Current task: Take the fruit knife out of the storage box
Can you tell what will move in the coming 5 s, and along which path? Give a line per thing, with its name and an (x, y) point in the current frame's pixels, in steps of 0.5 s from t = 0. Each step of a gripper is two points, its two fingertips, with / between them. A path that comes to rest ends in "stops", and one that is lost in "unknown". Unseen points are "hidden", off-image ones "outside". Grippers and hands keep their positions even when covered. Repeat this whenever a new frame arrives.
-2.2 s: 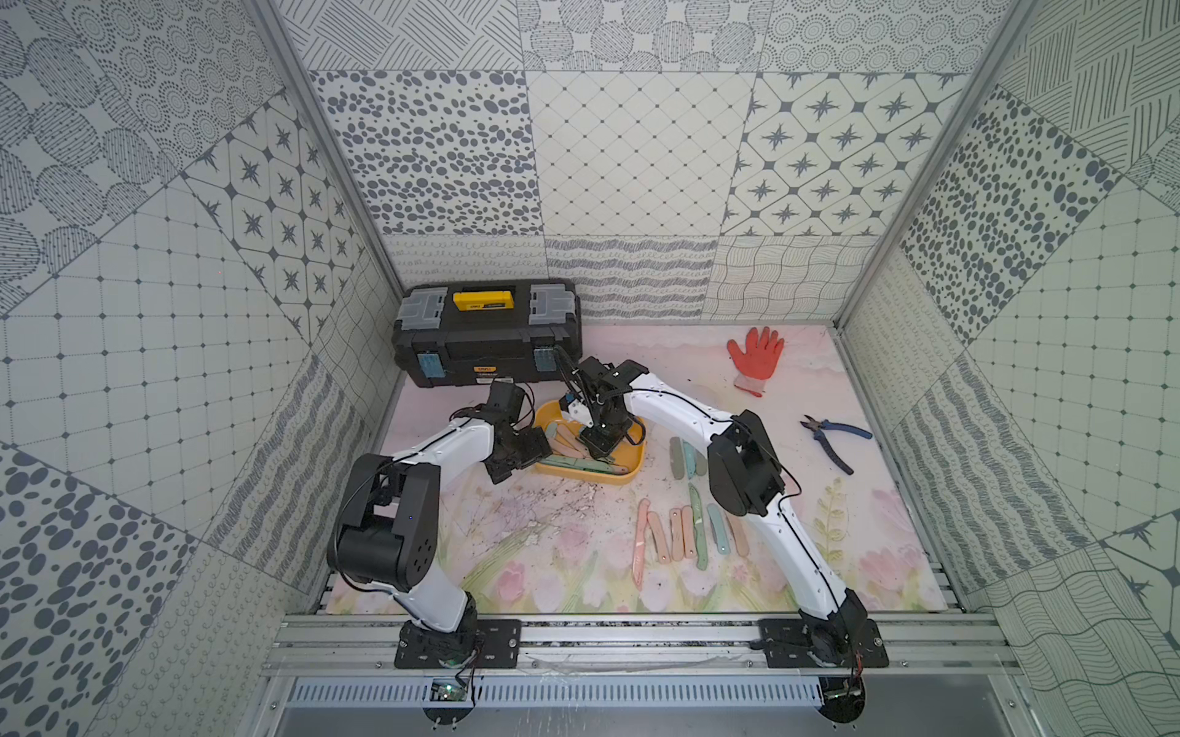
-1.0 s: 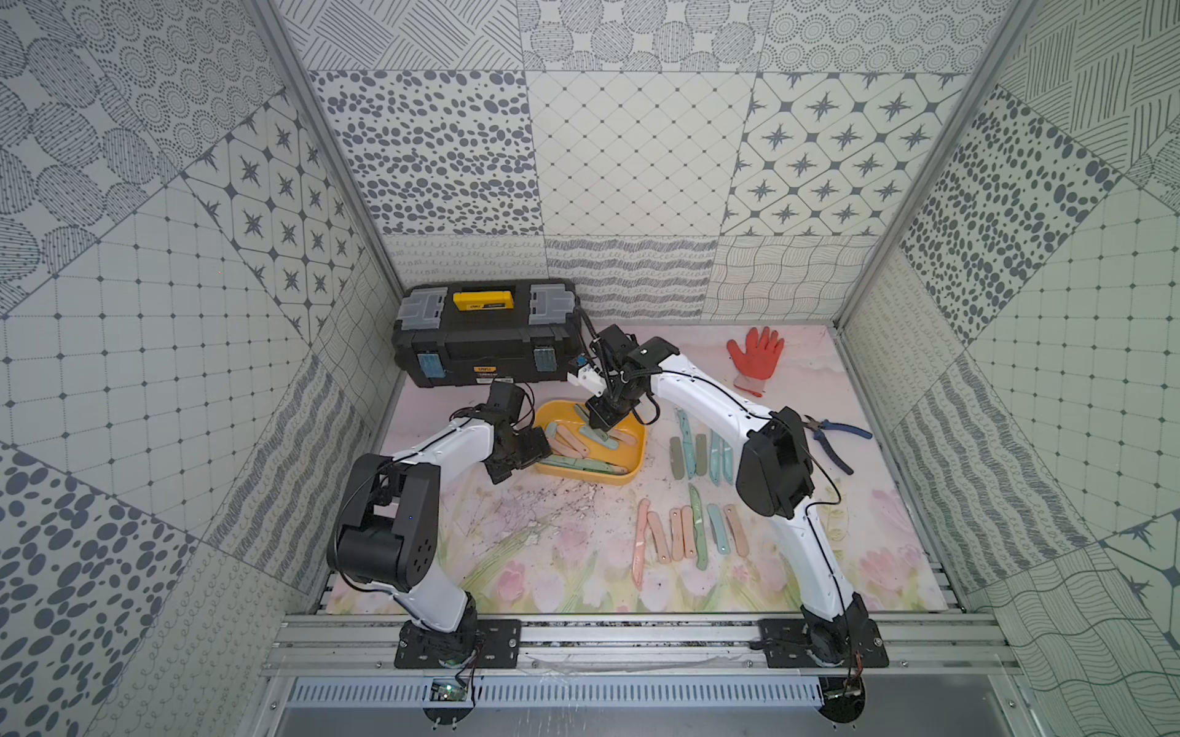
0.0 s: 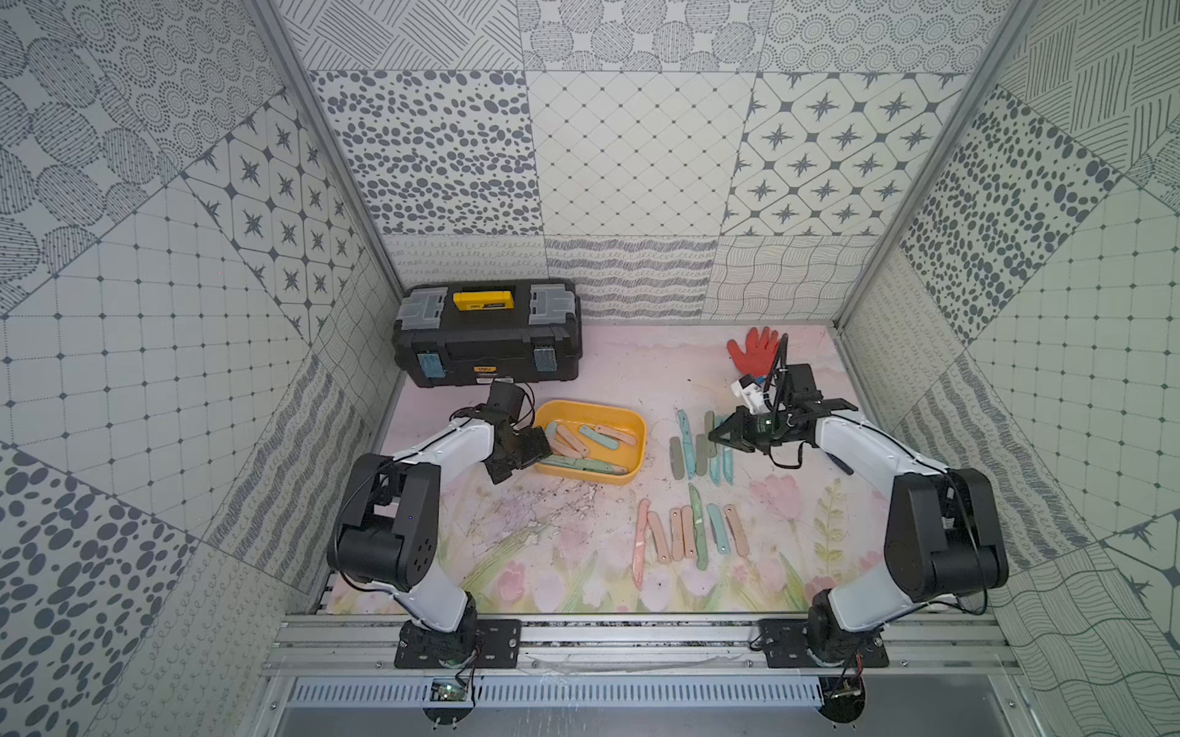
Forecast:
olive folding knife: (710, 433) (739, 450) (744, 458) (745, 462) (745, 462) hidden hidden hidden hidden hidden hidden
robot's right gripper: (708, 437)/(710, 438) (737, 452)/(739, 454) (742, 463)/(744, 465) (743, 459)/(753, 466) (730, 422)/(749, 428) (620, 411)/(637, 403) (593, 433)/(608, 420) (592, 445)/(605, 432) (593, 447)/(606, 434) (594, 445)/(600, 439) (591, 444)/(596, 438)

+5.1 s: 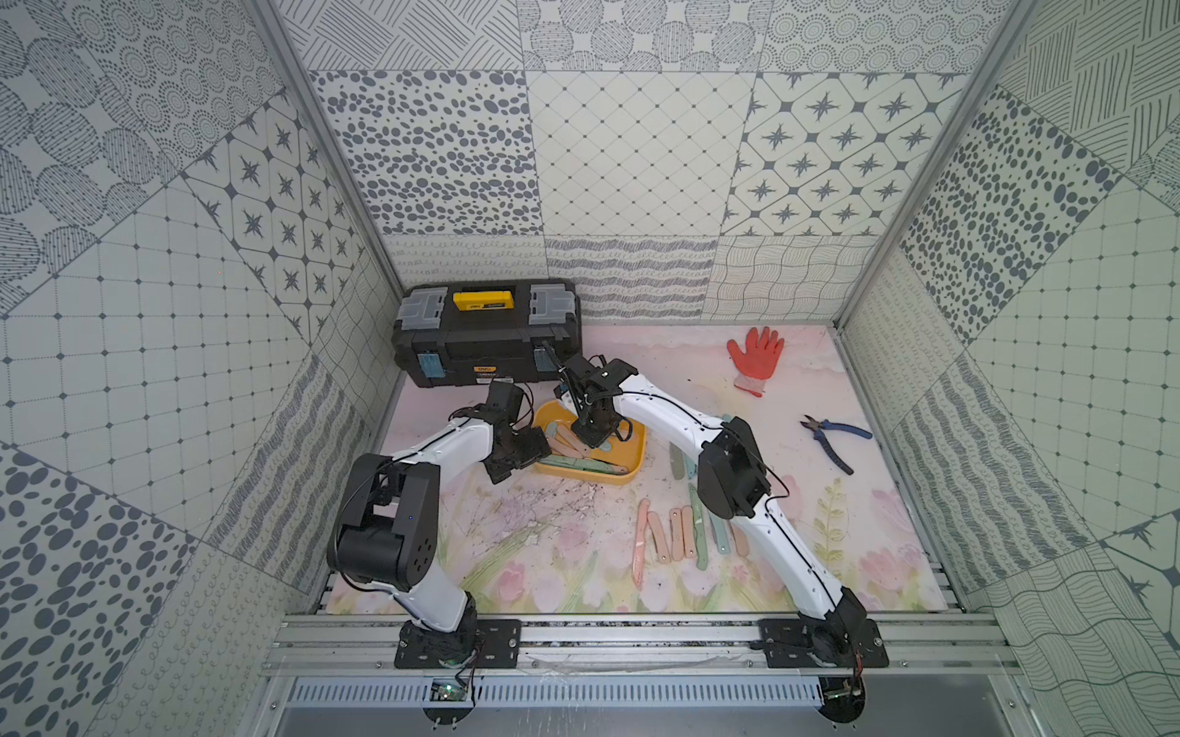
teal folding knife: (594, 437) (595, 425) (609, 452) (616, 496) (618, 537) stops
robot's right gripper: (590, 442)/(596, 436) (587, 427)/(594, 421) (601, 439)/(610, 435) (620, 515)/(630, 512) (606, 541)/(616, 539) (609, 545)/(619, 544) (615, 543)/(625, 542) (618, 542)/(633, 541) (614, 536)/(635, 533) (605, 472)/(625, 468) (593, 425)/(607, 414)

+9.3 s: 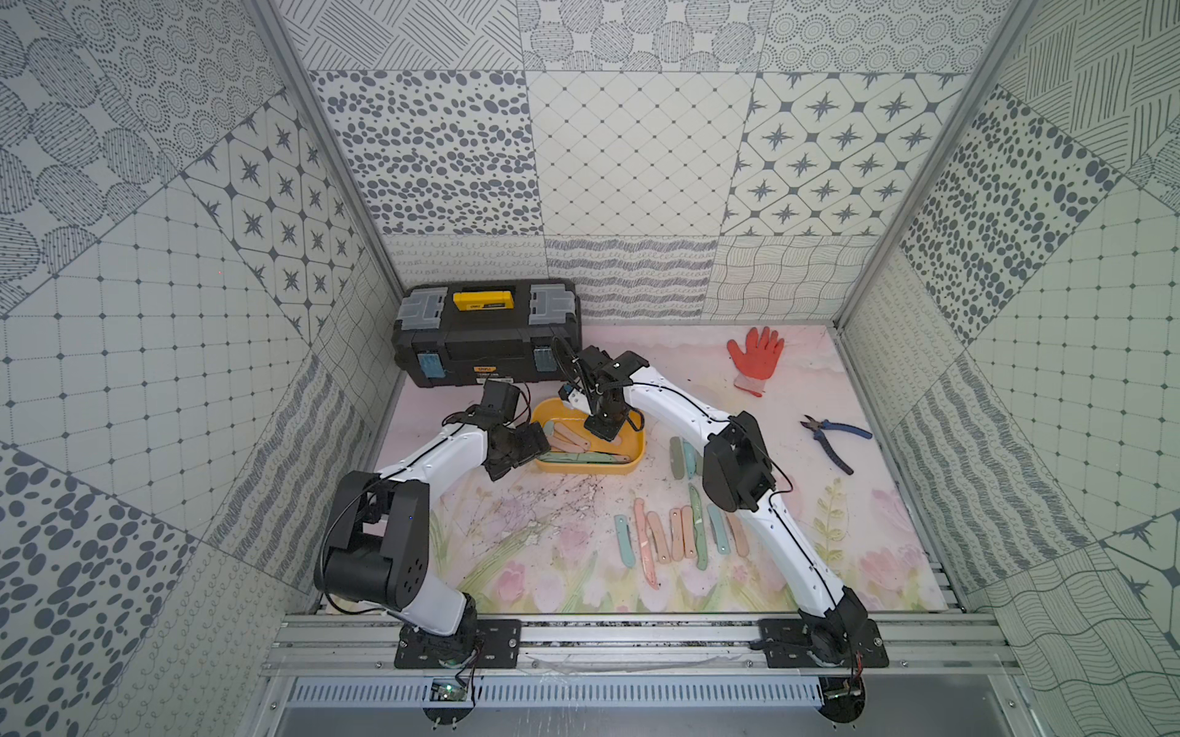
robot's right gripper: (600, 436)/(604, 430) (599, 404)/(604, 398) (660, 414)/(668, 410) (727, 484)/(737, 482) (748, 525)/(758, 524) (755, 541)/(766, 540) (756, 537)/(765, 537) (748, 530)/(763, 529) (741, 494)/(762, 494) (692, 420)/(719, 415) (576, 405)/(596, 388)

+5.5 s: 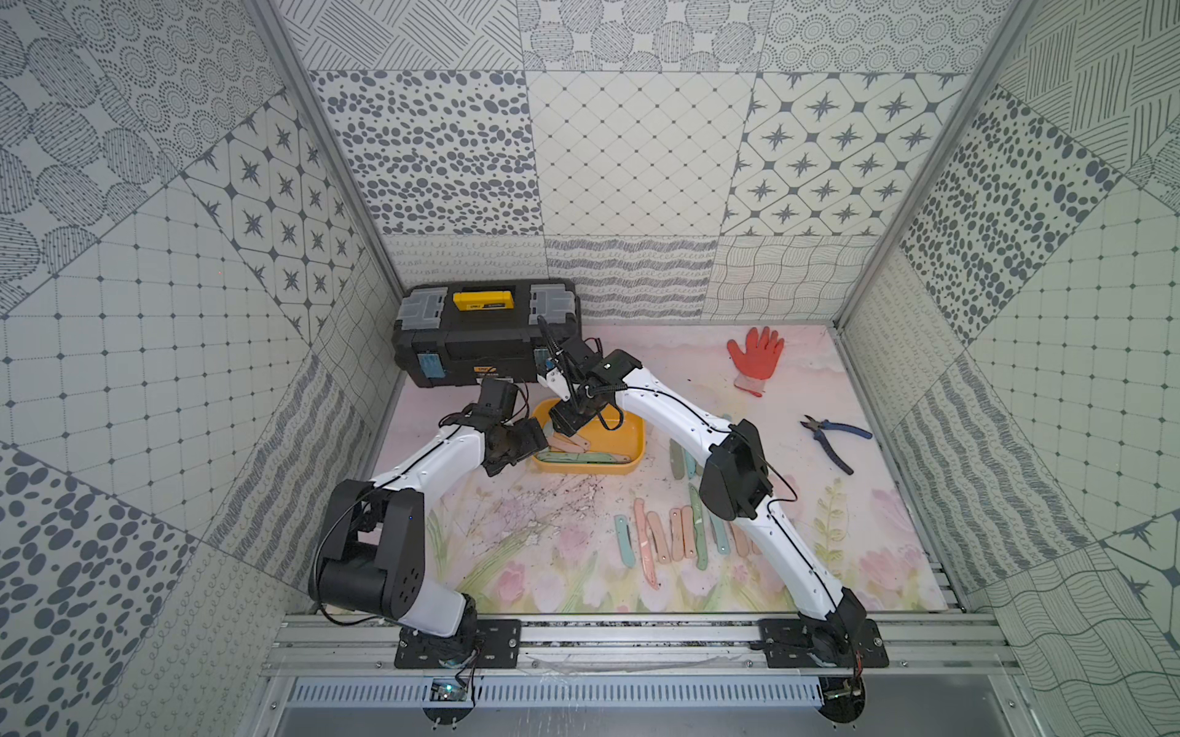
pink folding knife: (564, 444) (564, 444) hidden hidden hidden (588, 433) stops
robot's right gripper: (555, 429)/(573, 414) (561, 446)/(578, 433) (569, 447)/(585, 435) (579, 443)/(588, 436) (584, 441)/(594, 434) (589, 440)/(603, 430) (589, 433)/(604, 424) (595, 428)/(605, 422) (589, 423)/(602, 416) (592, 433)/(606, 425) (594, 433)/(604, 427)

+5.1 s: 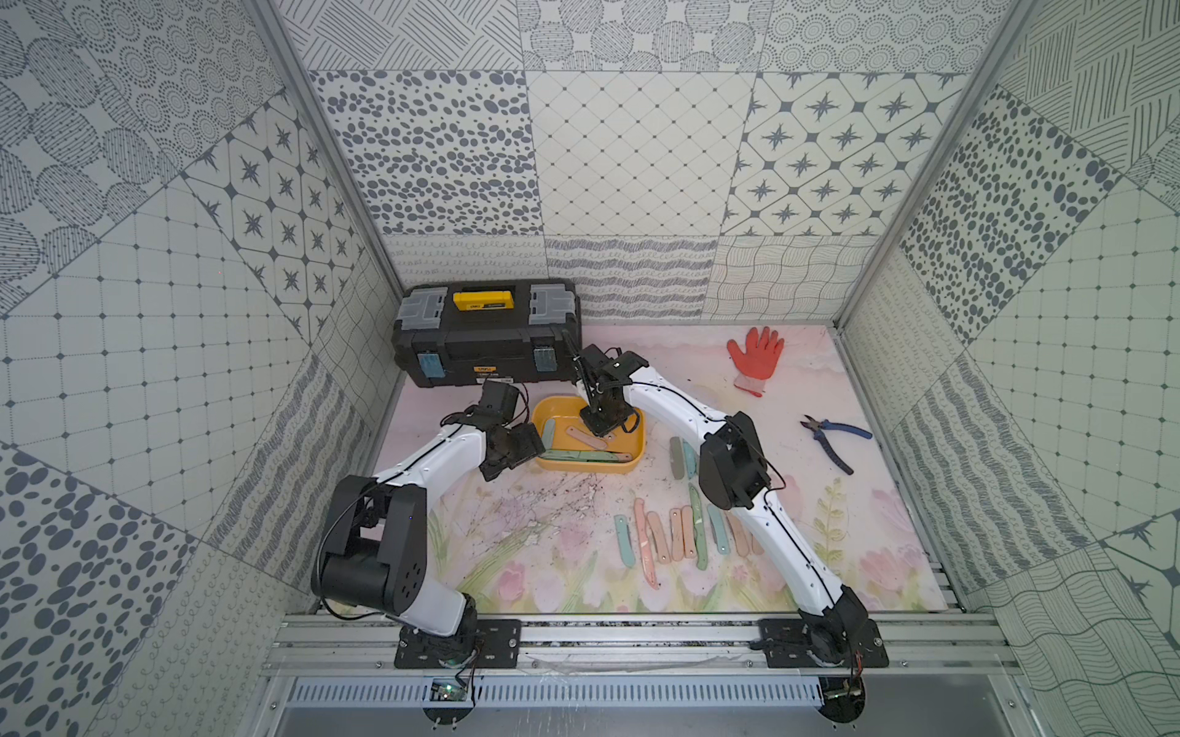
pink folding knife: (594, 431) (596, 429) (618, 434) (640, 439) (658, 444) (659, 451) stops
robot's right gripper: (595, 433)/(604, 428) (595, 431)/(602, 427) (594, 416)/(601, 412) (618, 414)/(627, 410) (657, 448)/(666, 446) (657, 458)/(665, 458) (655, 465)/(666, 465) (653, 463)/(667, 463) (644, 418)/(661, 417) (592, 402)/(608, 394) (570, 421)/(584, 409)

